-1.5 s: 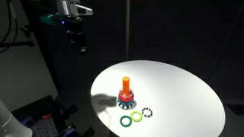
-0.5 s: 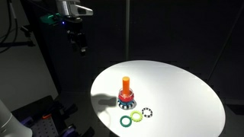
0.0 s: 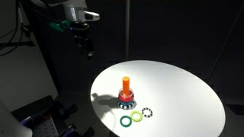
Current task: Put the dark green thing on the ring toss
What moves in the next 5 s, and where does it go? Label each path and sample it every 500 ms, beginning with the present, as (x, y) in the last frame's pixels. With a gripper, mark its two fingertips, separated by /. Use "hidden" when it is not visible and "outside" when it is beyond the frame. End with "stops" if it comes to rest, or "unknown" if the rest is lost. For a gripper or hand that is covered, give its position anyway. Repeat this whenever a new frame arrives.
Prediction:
gripper: (90, 60)/(83, 56) (96, 73)/(90, 66) (103, 87)/(96, 78) (103, 88)/(96, 79) (103, 91)/(96, 82) (108, 101)/(101, 91) (113, 111)/(106, 100) (119, 116)/(112, 105) (124, 122)/(117, 110) (126, 127)/(119, 113) (127, 129)/(120, 116)

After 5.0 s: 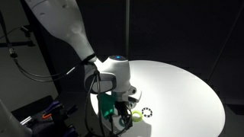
dark green ring: (125, 122) (127, 123) (129, 125) stops
gripper: (127, 129)/(120, 116) (129, 129)/(123, 118) (131, 125)/(128, 119) (133, 119)/(133, 118) (136, 122)/(130, 112) (132, 123)/(126, 109) (129, 124)/(124, 113) (128, 125)/(123, 115) (129, 125)/(125, 115) (130, 125)/(126, 116) (130, 125)/(127, 118)

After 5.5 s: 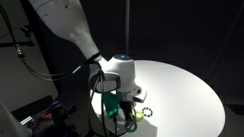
dark green ring: (131, 126) (130, 127) (130, 128) (130, 128) (130, 128) (130, 129) (132, 128) (134, 125) (135, 115) (134, 102) (133, 87)
gripper: (130, 125)/(127, 120) (130, 123)/(129, 121) (130, 123)/(130, 122) (132, 126)/(128, 119) (132, 126)/(128, 120) (131, 127)/(128, 121) (130, 125)/(129, 123) (133, 122)/(132, 120) (133, 113)/(132, 111) (132, 99)/(131, 97) (131, 85)/(130, 83)

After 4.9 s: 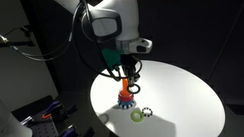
dark green ring: (133, 89) (130, 77) (126, 73) (125, 74) (127, 75) (127, 76) (127, 76) (126, 76) (127, 77) (127, 78) (127, 81)
gripper: (132, 87)/(130, 85) (129, 76)/(128, 74) (125, 72)/(124, 71) (124, 73)/(123, 72) (125, 74)/(124, 73) (126, 75)/(125, 74) (126, 75)/(125, 74) (125, 75)/(124, 74) (125, 76)/(124, 75) stops

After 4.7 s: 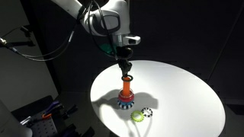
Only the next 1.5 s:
dark green ring: (127, 78) (127, 83) (126, 87) (125, 92)
gripper: (126, 77)/(125, 76) (127, 78)/(123, 75) (127, 80)/(120, 74) (127, 81)/(120, 75)

